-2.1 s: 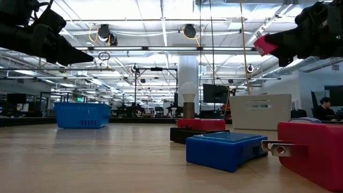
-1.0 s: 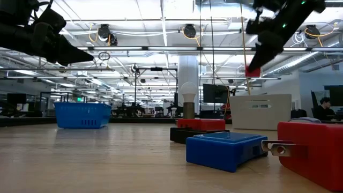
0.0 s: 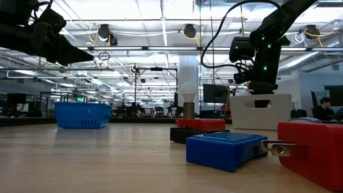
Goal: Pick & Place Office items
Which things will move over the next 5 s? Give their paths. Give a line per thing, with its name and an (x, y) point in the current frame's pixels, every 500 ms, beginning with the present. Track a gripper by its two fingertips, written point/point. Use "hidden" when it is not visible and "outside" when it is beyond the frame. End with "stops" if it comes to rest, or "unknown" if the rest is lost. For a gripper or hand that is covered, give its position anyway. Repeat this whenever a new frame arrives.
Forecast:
robot's right gripper: (256, 122)/(258, 120) (258, 129)/(259, 126) (260, 130)/(261, 126) (252, 89)/(253, 91) (257, 34)/(257, 34) (262, 45)/(262, 45) (260, 60)/(260, 60) (259, 72)/(259, 72) (259, 74)/(259, 74) (259, 74)/(259, 74) (253, 60)/(252, 60)

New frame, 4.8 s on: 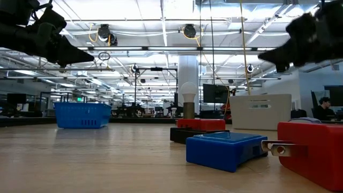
purple charger: (305, 127) (305, 127) (305, 127) (305, 127) (305, 127) (305, 127) (305, 127) (305, 127) (305, 127) (280, 79) (251, 14)
robot's right gripper: (259, 64)/(259, 64) (243, 59)/(239, 62) (270, 63)/(252, 69) (311, 99)/(273, 100) (312, 143)/(273, 137) (306, 143)/(277, 138) (305, 143)/(277, 138) (320, 145)/(282, 140) (310, 152)/(279, 146) (279, 92)/(263, 93) (249, 13)/(241, 18)

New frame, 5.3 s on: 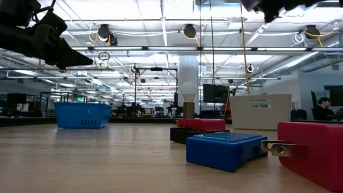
purple charger: (250, 2) (271, 14) (264, 45) (262, 47) (256, 51) (247, 60) hidden hidden hidden hidden hidden
robot's right gripper: (253, 7)/(248, 13) (272, 22)/(269, 27) (265, 52)/(263, 55) (263, 63)/(261, 65) (258, 42)/(257, 43) (246, 67)/(247, 67) (255, 99)/(255, 98) (256, 120)/(257, 118) (259, 129)/(260, 127) (252, 121)/(255, 117) (249, 61)/(249, 63)

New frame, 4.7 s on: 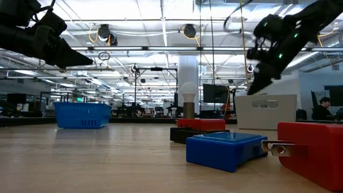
robot's left gripper: (94, 63)/(93, 63) (94, 63)/(93, 62) (93, 65)/(92, 65) (93, 66)/(92, 65) (93, 65)/(92, 65) (93, 65)/(93, 65) (93, 65)/(93, 65) (93, 64)/(93, 64) (93, 64)/(93, 64) (95, 59)/(94, 58) (119, 51)/(119, 51)
robot's right gripper: (247, 102)/(250, 101) (256, 46)/(256, 47) (267, 35)/(267, 35) (258, 64)/(258, 64) (257, 77)/(257, 77) (260, 62)/(260, 62) (258, 65)/(258, 65) (260, 54)/(260, 54) (264, 53)/(264, 53) (262, 52)/(262, 52) (265, 65)/(265, 65)

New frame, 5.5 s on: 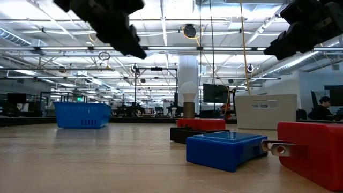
flat black device: (199, 136) (199, 136) (199, 136) (200, 136) (204, 135) (205, 120) (192, 81) (145, 46) (106, 22) (99, 37) (96, 44)
red multi-port USB charger: (201, 127) (201, 127) (201, 127) (205, 127) (211, 127) stops
robot's left gripper: (147, 57)/(146, 57) (191, 75)/(181, 69) (205, 104)/(175, 98) (207, 130)/(183, 127) (202, 143)/(180, 144) (194, 145)/(183, 145) (199, 73)/(189, 69) (142, 21)/(134, 17) (106, 27)/(102, 24) (99, 45)/(97, 42) (98, 49)/(95, 45)
robot's right gripper: (264, 63)/(264, 63) (264, 61)/(264, 61) (268, 61)/(268, 61) (268, 60)/(268, 60) (268, 61)/(268, 61) (268, 61)/(268, 61) (268, 61)/(268, 61) (267, 58)/(267, 58) (263, 45)/(263, 45) (259, 57)/(259, 57) (260, 74)/(260, 74)

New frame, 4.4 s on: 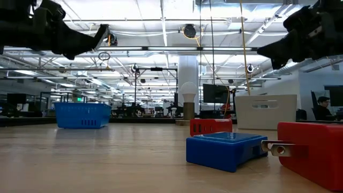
flat black device: (100, 36) (96, 41) (97, 56) (97, 71) (98, 85) (86, 108) hidden hidden hidden hidden hidden
robot's left gripper: (100, 45)/(98, 41) (98, 49)/(95, 45) (98, 50)/(97, 46) (108, 49)/(108, 45) (97, 86)/(97, 86) (88, 104)/(85, 106) (84, 117)/(81, 119) (85, 116)/(80, 120) (115, 67)/(113, 66) (111, 29)/(110, 29) (98, 35)/(98, 35)
robot's right gripper: (258, 61)/(258, 61) (260, 71)/(260, 71) (260, 76)/(260, 76) (260, 77)/(260, 77) (261, 80)/(261, 80) stops

